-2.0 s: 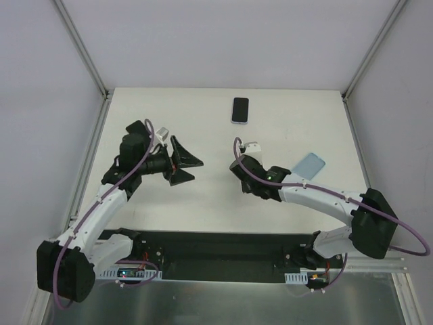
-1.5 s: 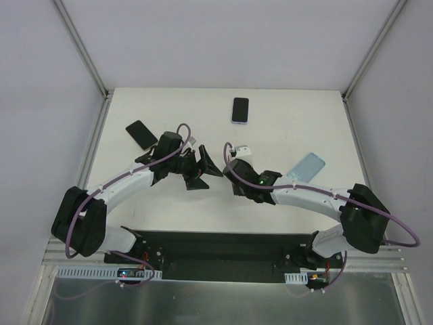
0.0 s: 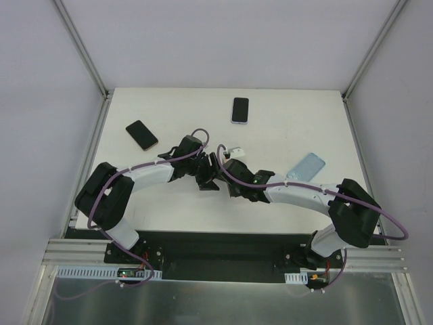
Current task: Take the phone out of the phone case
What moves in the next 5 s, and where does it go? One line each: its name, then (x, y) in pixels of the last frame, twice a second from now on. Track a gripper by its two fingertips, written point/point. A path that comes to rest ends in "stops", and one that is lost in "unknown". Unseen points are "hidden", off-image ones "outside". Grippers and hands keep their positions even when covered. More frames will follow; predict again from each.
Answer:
pink phone case: (227, 178) (226, 179) (225, 179) hidden hidden hidden hidden (230, 180) (231, 180) (232, 180) (235, 181)

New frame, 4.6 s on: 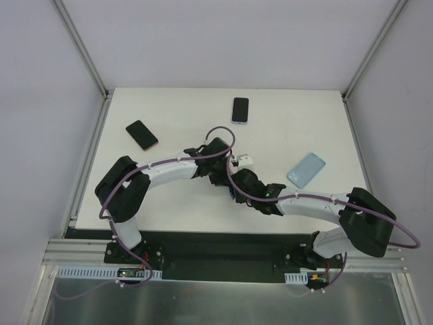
blue phone with black screen: (231, 181) (232, 185) (226, 184) (212, 180) (199, 175) (193, 167) (187, 159) stops
pink phone case: (233, 179) (236, 181) (242, 178) (252, 173) (261, 167) (264, 163) (266, 158) stops
robot's left gripper: (225, 186)/(227, 185) (227, 187)/(229, 187) (222, 191)/(223, 191) (216, 189)/(217, 189) (197, 174)/(197, 174) (189, 149)/(189, 149) (184, 154)/(185, 154) (185, 152)/(199, 156) (212, 124)/(233, 125) (219, 130)/(238, 128) (190, 124)/(210, 120)
robot's right gripper: (235, 191)/(236, 191) (237, 194)/(238, 194) (247, 190)/(249, 189) (253, 188)/(254, 187) (268, 176)/(269, 176) (273, 158)/(274, 159) (267, 150)/(282, 160) (272, 153)/(291, 161) (276, 158)/(296, 166) (277, 158)/(300, 165) (245, 121)/(265, 124)

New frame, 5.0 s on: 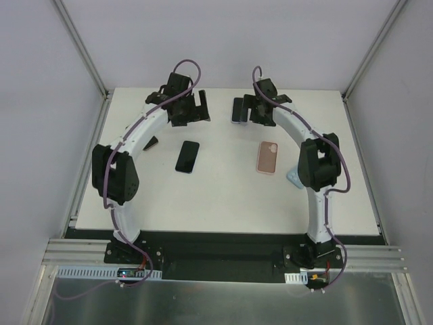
robot's left gripper: (189, 124)/(210, 120) (182, 137)/(204, 133) (184, 138)/(205, 134) (185, 138)/(205, 134) (182, 138)/(203, 134) (184, 139)/(204, 135) stops
robot's right gripper: (244, 120)/(264, 124) (231, 112)/(250, 115) (230, 112)/(249, 111) (230, 115)/(249, 115) (236, 112)/(255, 114) (248, 115)/(266, 120) (246, 121)/(265, 125) (246, 126)/(265, 129) (246, 135)/(266, 137) (228, 126)/(247, 128) (232, 124)/(251, 126)

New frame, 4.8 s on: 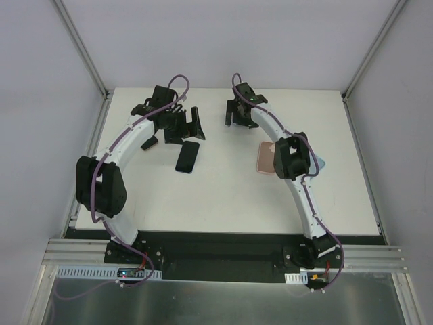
phone in lilac case: (241, 112) (241, 112) (240, 112) (240, 112) (241, 112) (239, 115) (237, 124) stops
robot's left gripper: (185, 142)/(204, 138) (186, 139)/(205, 135) (198, 126)/(215, 118) (215, 117)/(225, 103) (230, 117)/(236, 102) (232, 121)/(237, 106) (226, 139)/(232, 124) (216, 142)/(229, 130) (230, 118)/(249, 117) (220, 129)/(239, 130) (191, 118)/(212, 114)
robot's right gripper: (231, 125)/(250, 127) (233, 125)/(252, 126) (232, 122)/(251, 124) (245, 113)/(261, 121) (240, 102)/(251, 114) (239, 106)/(248, 119) (234, 126)/(245, 138) (237, 134)/(252, 144) (258, 127)/(276, 136) (265, 126)/(283, 135) (230, 116)/(250, 120)

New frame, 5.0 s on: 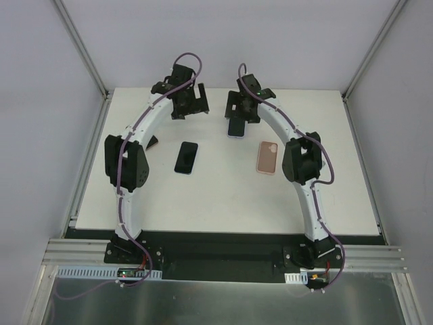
phone in lilac case: (237, 125) (236, 125) (236, 125) (235, 126) (236, 145) (232, 164) stops
robot's left gripper: (187, 118)/(208, 113) (182, 127)/(203, 121) (183, 127)/(204, 122) (182, 131)/(203, 127) (179, 137)/(199, 131) (177, 150)/(198, 144) (204, 150)/(226, 149) (215, 160)/(236, 163) (215, 164)/(236, 165) (222, 167)/(244, 168) (221, 168)/(242, 170)
robot's right gripper: (229, 117)/(249, 121) (230, 123)/(249, 126) (226, 130)/(245, 130) (229, 131)/(243, 131) (231, 151)/(246, 150) (222, 175)/(241, 173) (248, 166)/(270, 167) (271, 173)/(295, 176) stops

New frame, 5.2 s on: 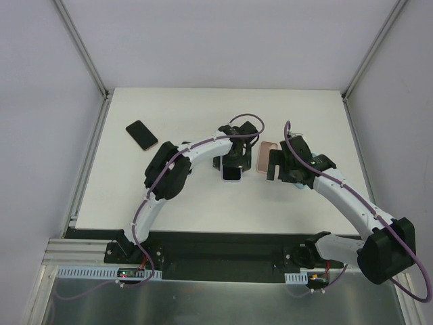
phone in lilac case: (231, 165) (231, 165) (229, 151) (230, 155) (228, 152) (228, 153) (229, 150) (226, 147) (224, 144) stops
robot's left gripper: (221, 169)/(242, 171) (225, 167)/(239, 168) (225, 156)/(239, 153) (224, 161)/(238, 158) (223, 158)/(237, 154) (219, 156)/(235, 151) (210, 150)/(224, 140) (227, 147)/(227, 135) (227, 143)/(226, 137) (226, 140)/(226, 140) (229, 142)/(229, 141)
robot's right gripper: (270, 175)/(294, 178) (262, 174)/(283, 178) (244, 171)/(261, 180) (230, 163)/(245, 171) (229, 160)/(238, 165) (230, 158)/(230, 159) (239, 155)/(240, 156) (236, 156)/(236, 157) (232, 153)/(233, 153) (230, 148)/(230, 149) (233, 149)/(233, 152)

